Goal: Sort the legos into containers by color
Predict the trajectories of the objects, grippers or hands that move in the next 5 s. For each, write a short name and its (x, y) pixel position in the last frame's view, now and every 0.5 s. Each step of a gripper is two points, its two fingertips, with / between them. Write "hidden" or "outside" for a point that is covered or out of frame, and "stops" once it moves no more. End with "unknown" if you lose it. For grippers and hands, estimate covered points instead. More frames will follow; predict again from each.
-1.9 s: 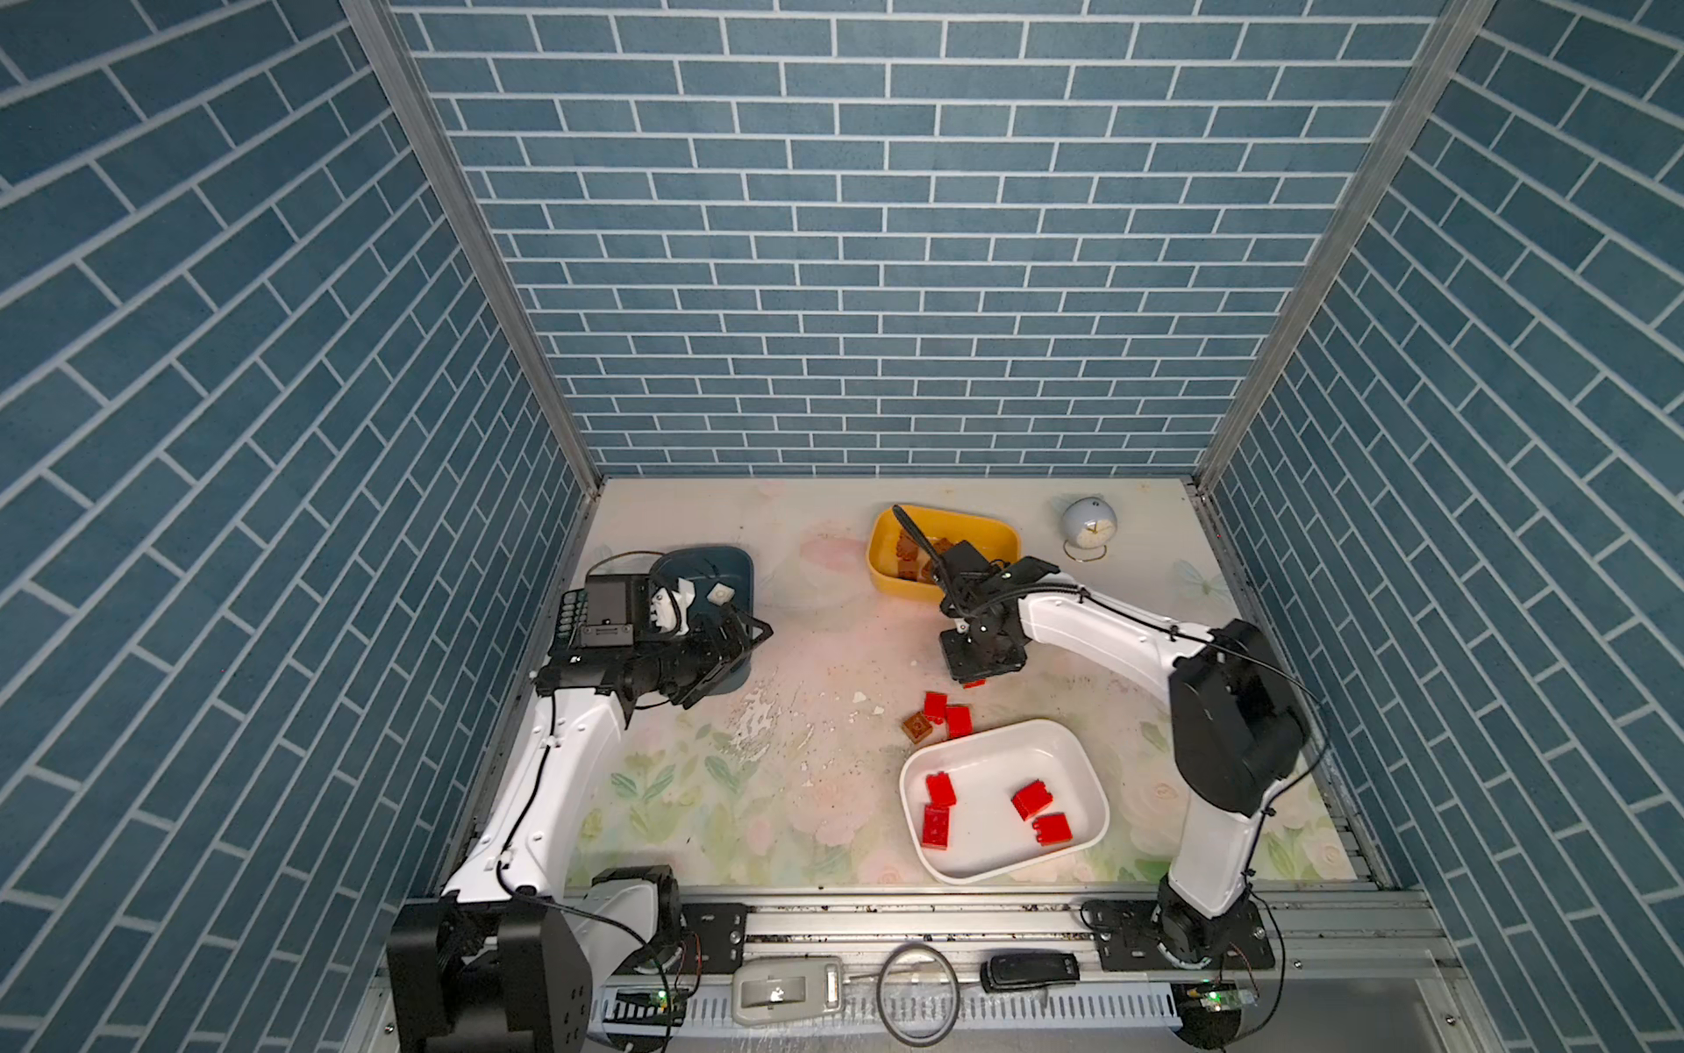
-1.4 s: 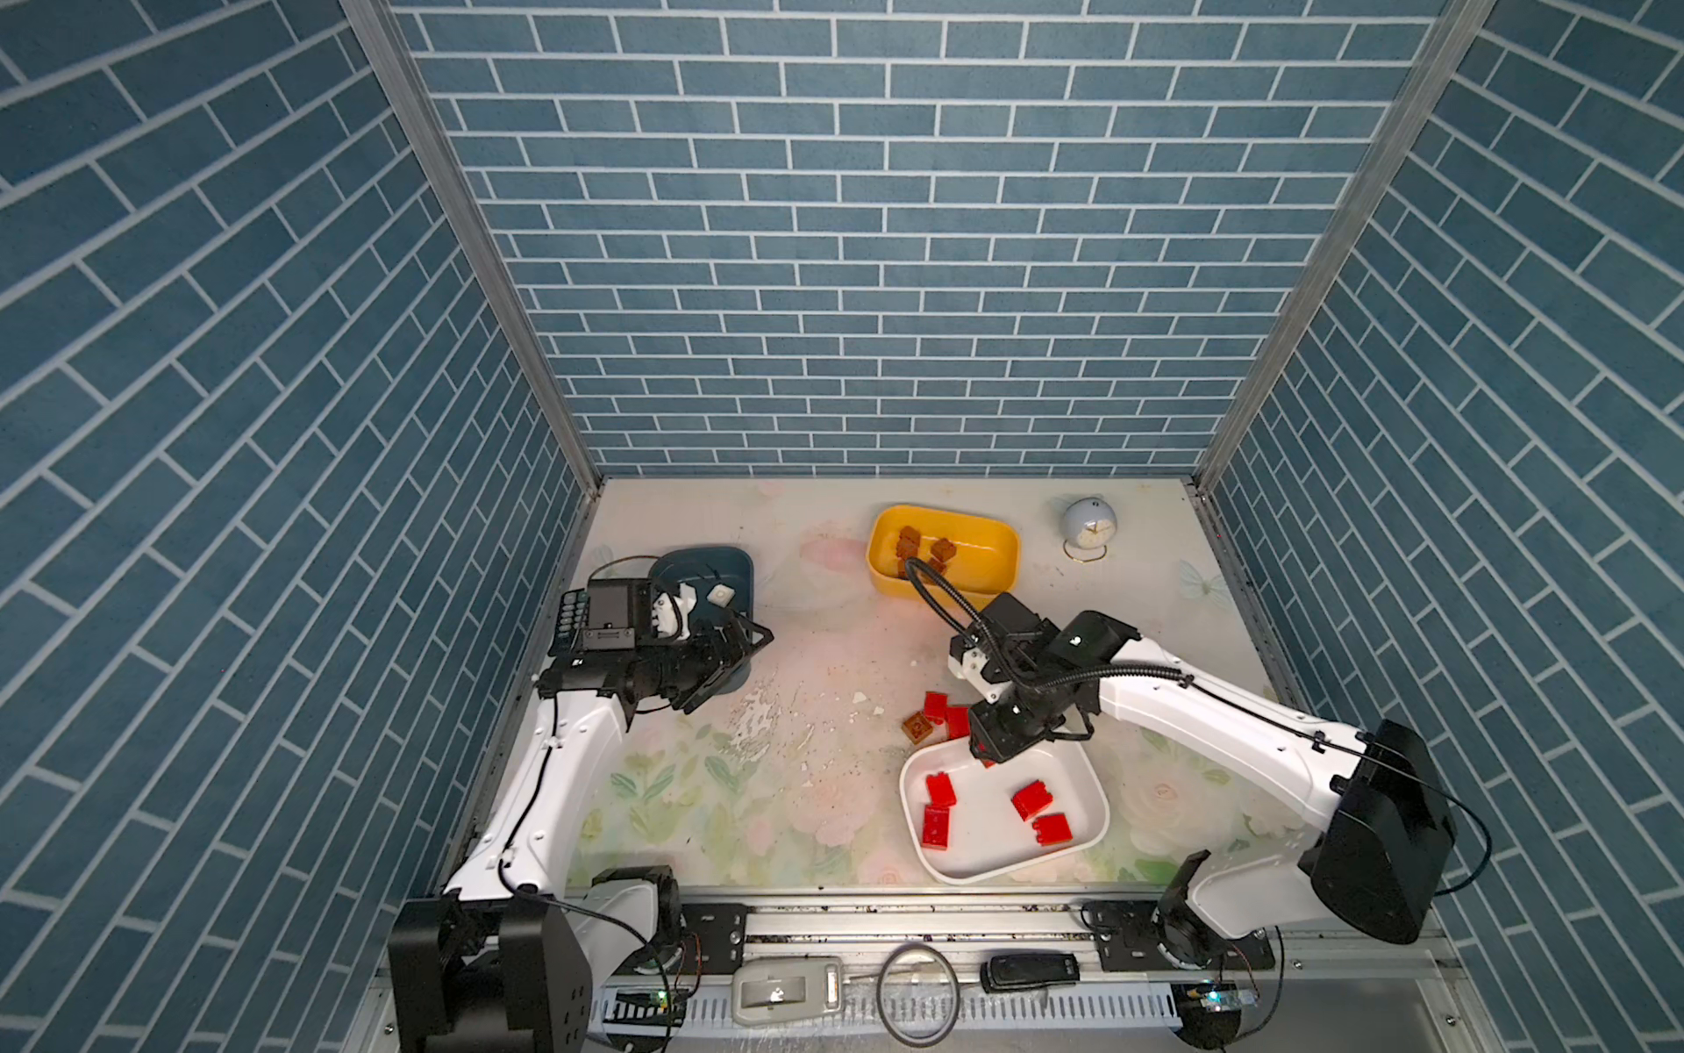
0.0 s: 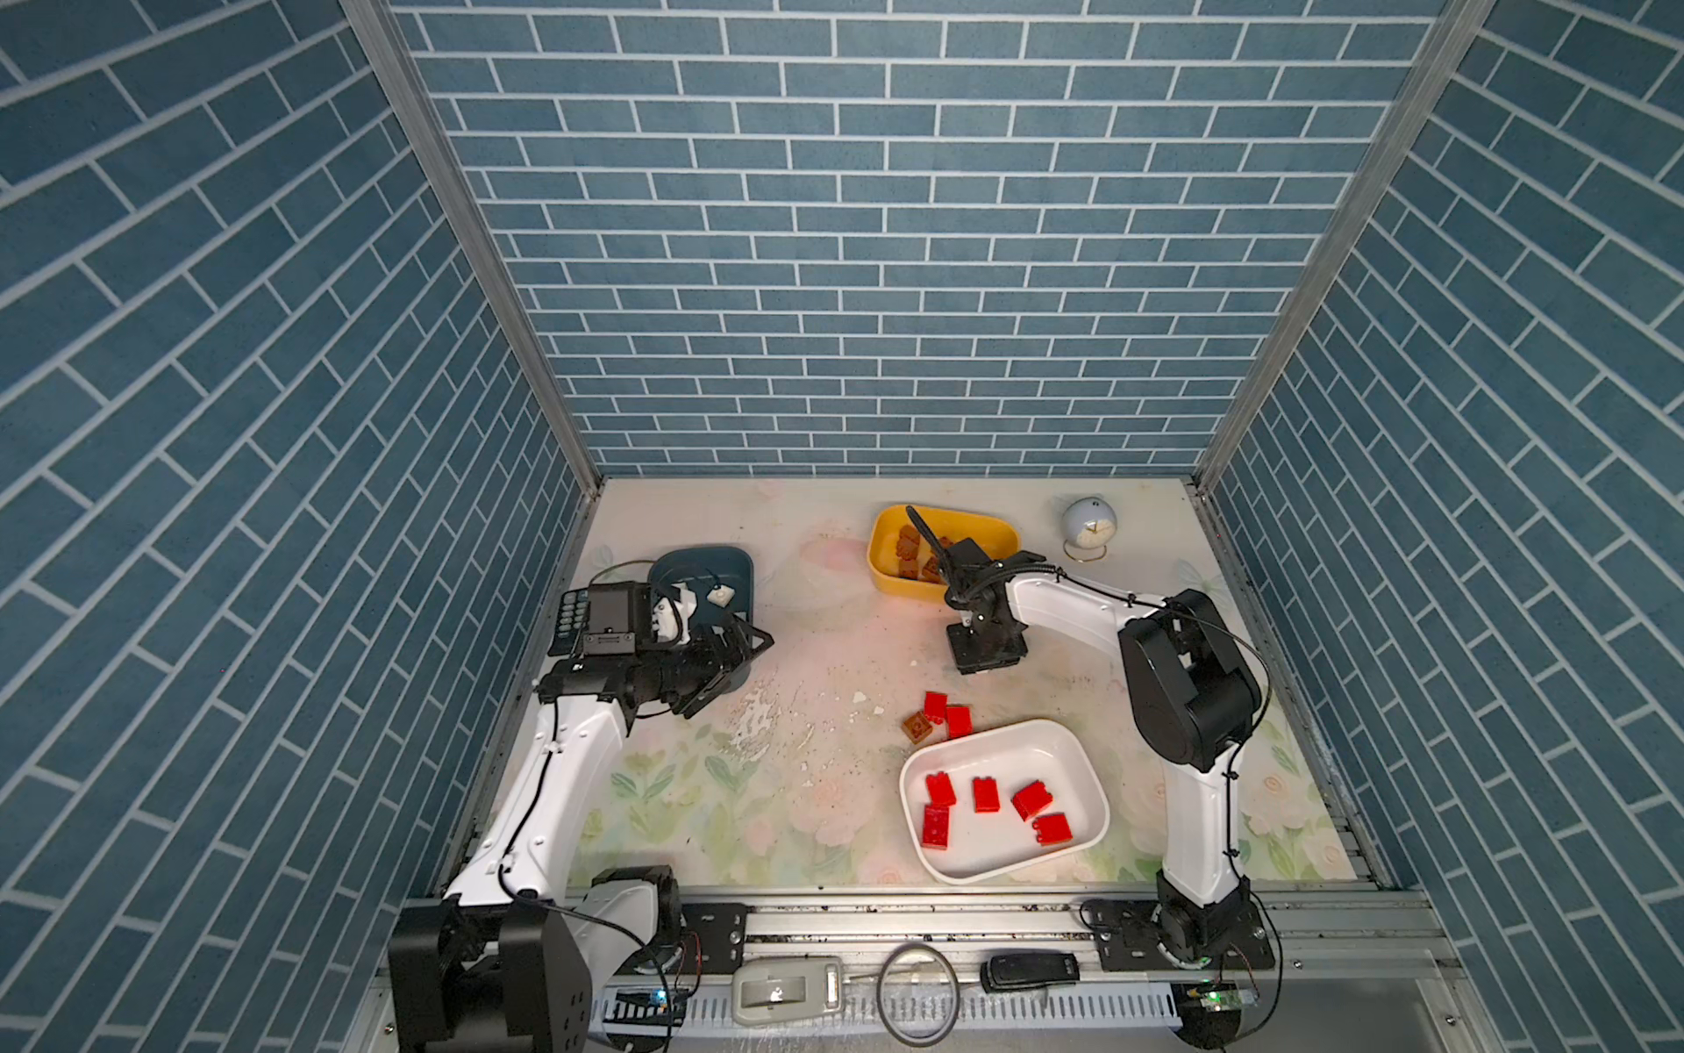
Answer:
robot's left gripper: (732, 679)/(772, 640) (723, 686)/(766, 648) (681, 704)/(730, 662) (679, 709)/(729, 666) (684, 703)/(732, 661) (692, 705)/(738, 663) (697, 703)/(741, 661) (699, 706)/(743, 664) (699, 707)/(743, 665) (704, 707)/(747, 665) (770, 723)/(812, 689)
robot's right gripper: (965, 669)/(990, 664) (922, 627)/(940, 625) (772, 600)/(787, 596) (698, 601)/(722, 596) (761, 629)/(796, 617) (902, 694)/(941, 676) (901, 721)/(927, 707) (899, 742)/(922, 727) (876, 720)/(898, 705) (864, 707)/(886, 692) (854, 718)/(878, 699)

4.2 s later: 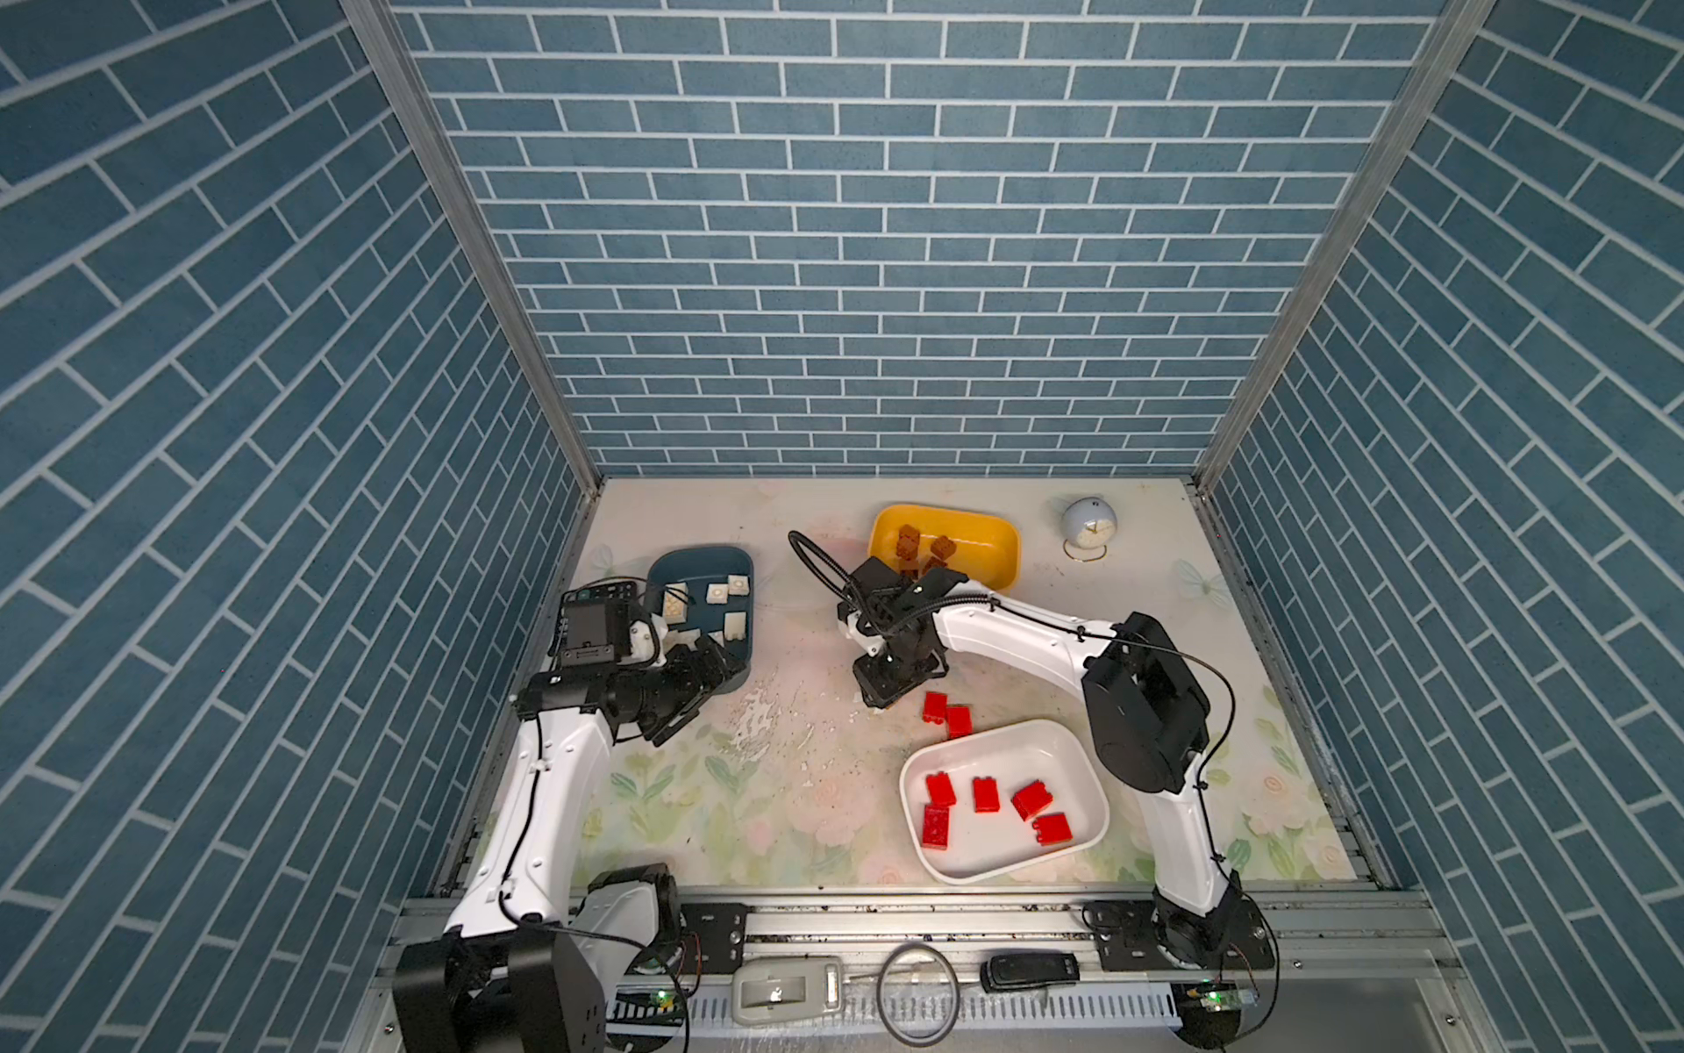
robot's left gripper: (699, 707)/(743, 665) (732, 718)/(774, 679) (796, 721)/(837, 689) (828, 712)/(863, 682) (835, 708)/(868, 680) (834, 724)/(866, 700) (798, 710)/(841, 685) (756, 725)/(803, 697) (751, 727)/(800, 699) (728, 704)/(778, 675) (746, 671)/(792, 639)
robot's right gripper: (866, 704)/(888, 689) (859, 712)/(882, 697) (849, 717)/(872, 697) (845, 712)/(868, 692) (849, 714)/(872, 694) (857, 709)/(879, 689) (878, 710)/(904, 685) (885, 741)/(904, 708) (883, 727)/(891, 710) (897, 668)/(909, 653) (956, 556)/(974, 547)

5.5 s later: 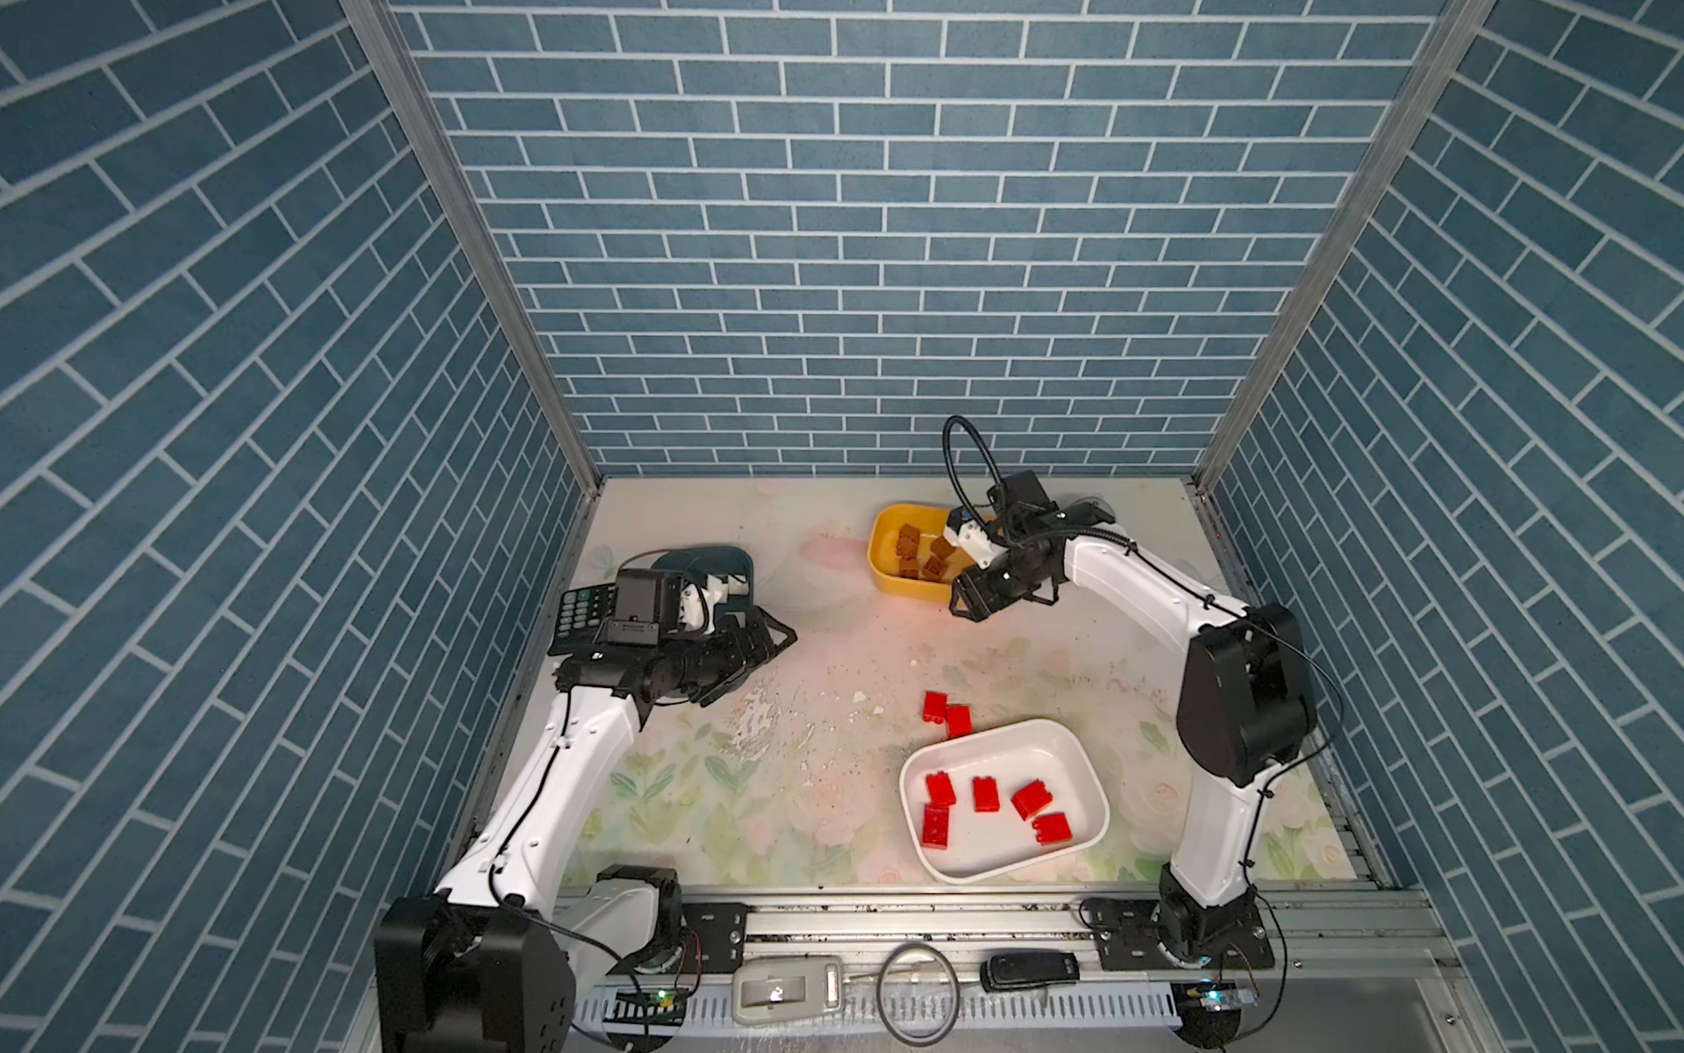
red lego brick: (934, 706) (934, 706) hidden hidden (970, 726) (1000, 838) stops
red lego brick: (958, 719) (958, 719) (958, 719) (958, 719) (958, 719) (958, 719) (958, 719) (958, 719) (957, 717) (965, 708) (1004, 727)
robot's right gripper: (951, 611)/(981, 595) (930, 710)/(951, 678) (932, 727)/(946, 697) (932, 703)/(943, 680) (975, 739)/(984, 712) (992, 814)/(1000, 769) (947, 715)/(977, 698) (940, 714)/(973, 704) (943, 726)/(962, 719) (940, 689)/(958, 682) (994, 718)/(1013, 709)

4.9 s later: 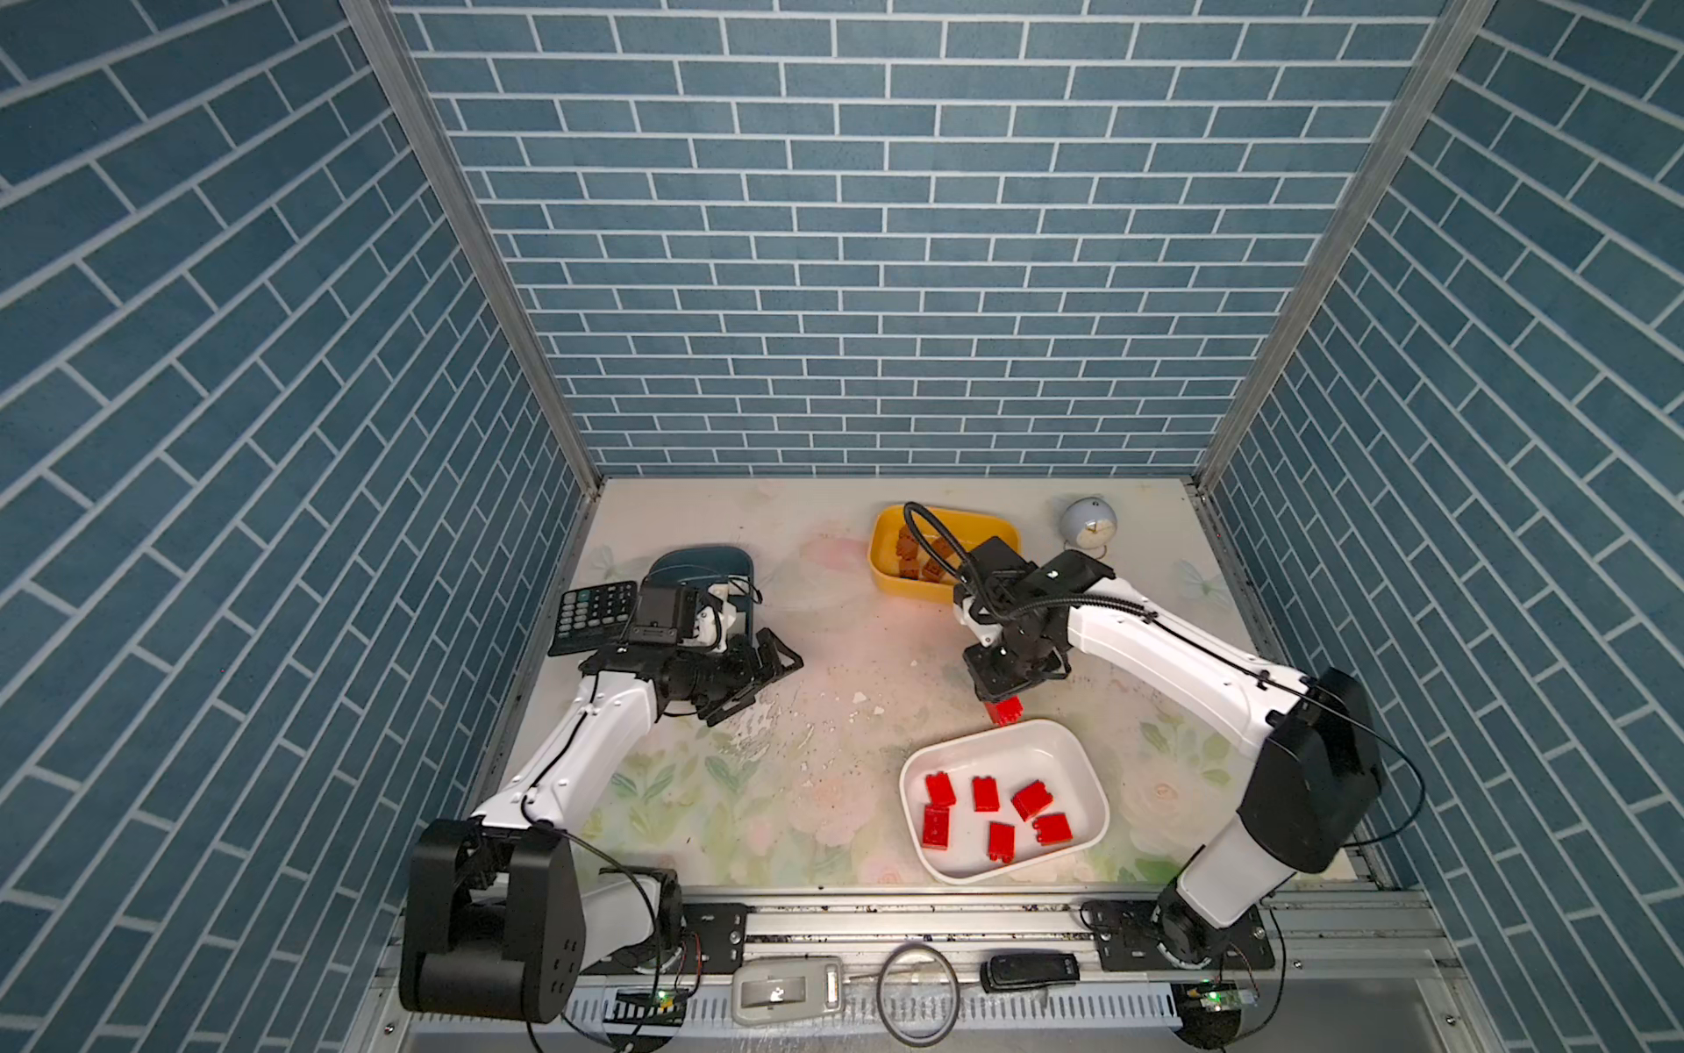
red lego brick: (1002, 708) (1010, 800) stops
robot's left gripper: (756, 696)/(801, 663) (758, 692)/(802, 659) (708, 646)/(764, 625) (607, 648)/(676, 634) (592, 621)/(662, 608) (604, 643)/(672, 630) (643, 608)/(709, 609) stops
robot's right gripper: (980, 695)/(1000, 687) (991, 777)/(1027, 755) (1030, 676)/(1091, 663) (1102, 615)/(1167, 623) (1120, 626)/(1185, 635) stops

